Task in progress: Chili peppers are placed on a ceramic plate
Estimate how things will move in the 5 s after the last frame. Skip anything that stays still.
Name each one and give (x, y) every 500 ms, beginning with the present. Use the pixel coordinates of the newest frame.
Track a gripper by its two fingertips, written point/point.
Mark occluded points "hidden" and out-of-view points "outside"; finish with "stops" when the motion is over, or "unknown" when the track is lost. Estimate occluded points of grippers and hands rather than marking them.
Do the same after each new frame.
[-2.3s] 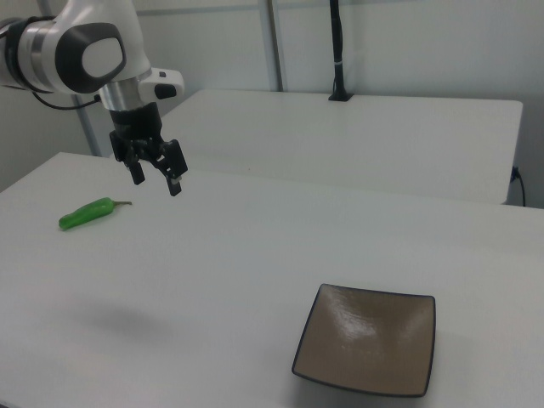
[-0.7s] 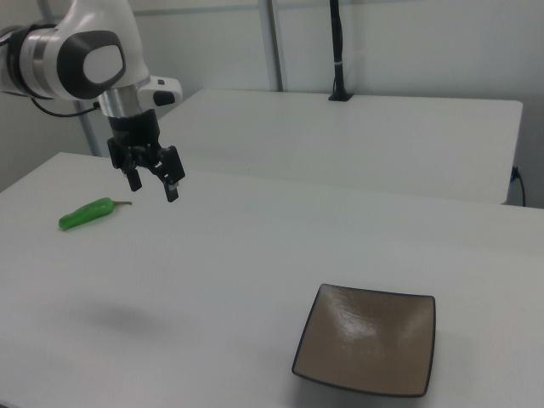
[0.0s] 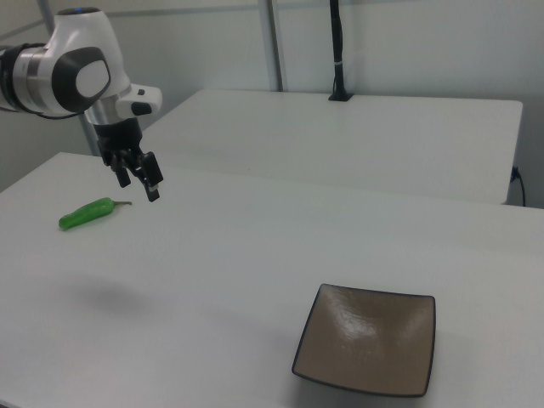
green chili pepper: (88, 213) (88, 213) (88, 213) (88, 213) (88, 213) (89, 213) (89, 212) (90, 208) (92, 201) (105, 199) (118, 198)
gripper: (153, 200)/(127, 187) (120, 194)/(101, 178) (95, 185)/(81, 163) (90, 187)/(81, 162) (87, 207)/(78, 183) (89, 223)/(81, 200) (92, 222)/(86, 207) (93, 216)/(89, 207) (97, 206)/(92, 198) (95, 209)/(87, 203) (114, 210)/(104, 207)

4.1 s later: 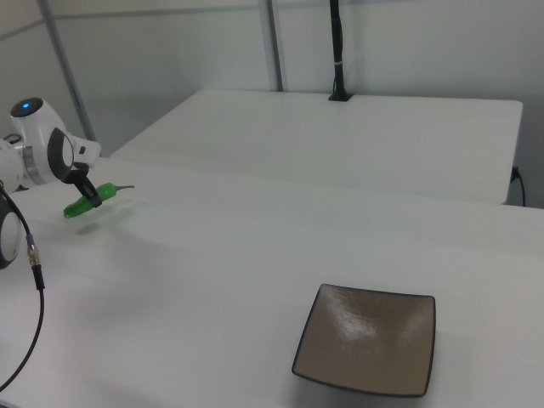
green chili pepper: (93, 200) (106, 199) (119, 198) (136, 198) (179, 205) (221, 213) (256, 226) (289, 255) (320, 290) (351, 325) (357, 331)
gripper: (97, 206)/(91, 199) (96, 209)/(88, 204) (115, 210)/(105, 207) (144, 200)/(132, 199) (191, 200)/(179, 200) (230, 215)/(216, 216) (267, 227)/(251, 228) (310, 244)/(293, 247) (343, 270)/(326, 275) (359, 291)/(338, 299) (368, 278)/(321, 297)

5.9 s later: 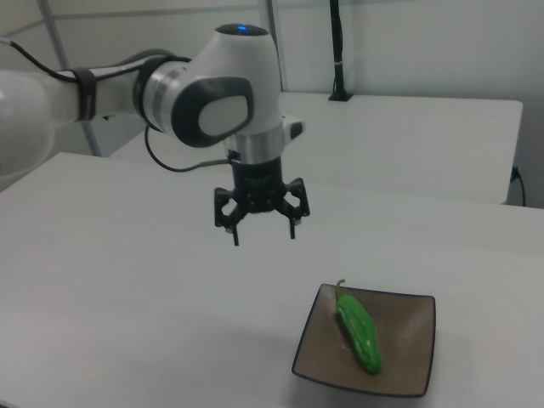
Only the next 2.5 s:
gripper: (291, 236)/(240, 243) (247, 208)/(198, 211) (200, 196)/(157, 192) (176, 201)/(139, 194) (179, 202)/(145, 196) (181, 200)/(146, 194)

